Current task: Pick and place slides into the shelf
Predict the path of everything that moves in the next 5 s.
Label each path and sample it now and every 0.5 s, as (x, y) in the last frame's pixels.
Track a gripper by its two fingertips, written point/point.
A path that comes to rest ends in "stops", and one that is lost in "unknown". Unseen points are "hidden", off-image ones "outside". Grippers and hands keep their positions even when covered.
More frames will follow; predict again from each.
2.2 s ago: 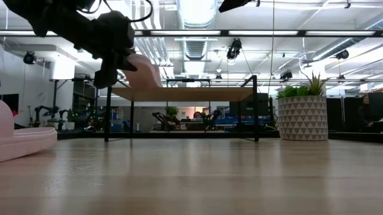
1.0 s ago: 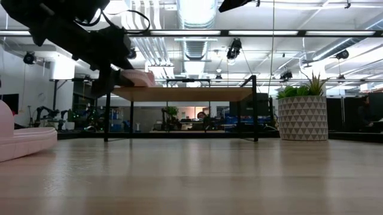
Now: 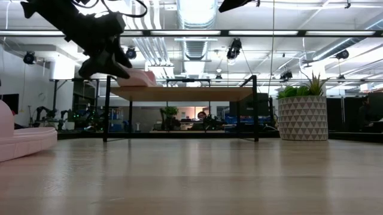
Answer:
robot's left gripper: (130, 65)/(128, 74) (131, 51)/(129, 58) (139, 56)/(138, 65) (143, 71)/(141, 78) (142, 69)/(139, 76) (140, 74)/(139, 76) (137, 73)/(136, 73) (137, 68)/(137, 68) (138, 69)/(138, 69) (137, 68)/(137, 70) (137, 67)/(136, 72)

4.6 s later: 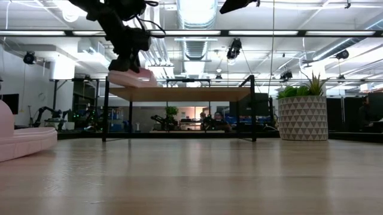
robot's left gripper: (137, 68)/(137, 70) (137, 66)/(135, 73) (139, 56)/(138, 63) (125, 43)/(124, 39) (96, 52)/(89, 36) (81, 57)/(71, 40) (29, 76)/(10, 55) outside outside outside outside

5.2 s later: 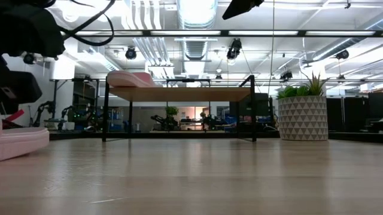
pink slide sandal: (16, 139) (15, 139) (17, 113) (68, 59) (117, 14) hidden hidden hidden hidden (170, 4) (174, 3)
robot's left gripper: outside outside outside (47, 37)/(47, 37) outside outside outside outside outside outside outside
robot's right gripper: (225, 18)/(226, 17) (225, 18)/(226, 17) (225, 18)/(226, 17) (223, 16)/(224, 15) outside outside outside outside outside outside outside

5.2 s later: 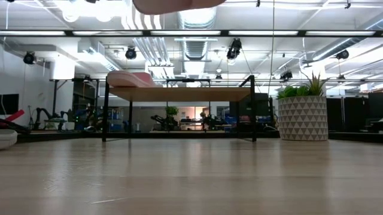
pink slide sandal: (177, 2) (173, 1) (171, 2) (168, 1) (167, 1) (173, 5) (174, 10) (174, 12) (184, 11) (195, 7) (205, 4)
robot's left gripper: outside outside outside outside outside (134, 0)/outside (143, 11)/(145, 11) (142, 12)/(144, 11) (161, 15)/(163, 14) (169, 5)/(172, 4) (187, 0)/outside

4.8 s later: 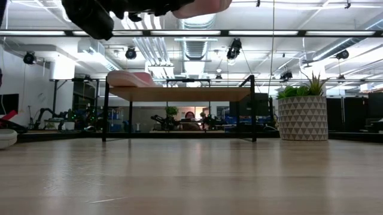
pink slide sandal: (201, 5) (209, 3) (210, 3) (218, 4) (231, 8) (217, 21) (204, 27) (204, 17) stops
robot's left gripper: (180, 1)/(183, 1) outside outside outside (172, 1)/(180, 14) outside/(174, 11) (162, 4)/(165, 19) (152, 12)/(153, 21) (163, 18)/(164, 27) (172, 27)/(173, 35) (172, 30)/(172, 32)
robot's right gripper: outside outside outside outside outside (218, 22)/(218, 22) (202, 31)/(202, 31) (195, 16)/(195, 16) (193, 16)/(193, 16) (195, 19)/(195, 19) (191, 12)/(191, 12)

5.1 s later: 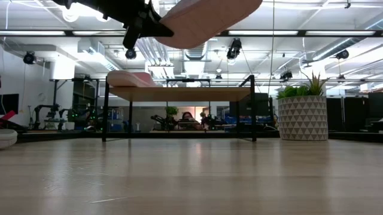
pink slide sandal: (205, 17) (190, 14) (174, 12) (164, 8) (164, 1) (168, 1) (169, 3) (171, 8) (190, 18) (186, 23) (186, 33)
robot's left gripper: (170, 32)/(170, 33) (151, 29)/(151, 30) (147, 26)/(147, 27) (152, 3)/(152, 4) outside outside outside outside/(151, 3) (140, 1)/(143, 8) outside/(153, 0) outside/(169, 4)
robot's right gripper: (192, 10)/(192, 10) outside outside outside outside outside outside outside outside (191, 9)/(191, 7) (191, 31)/(191, 29)

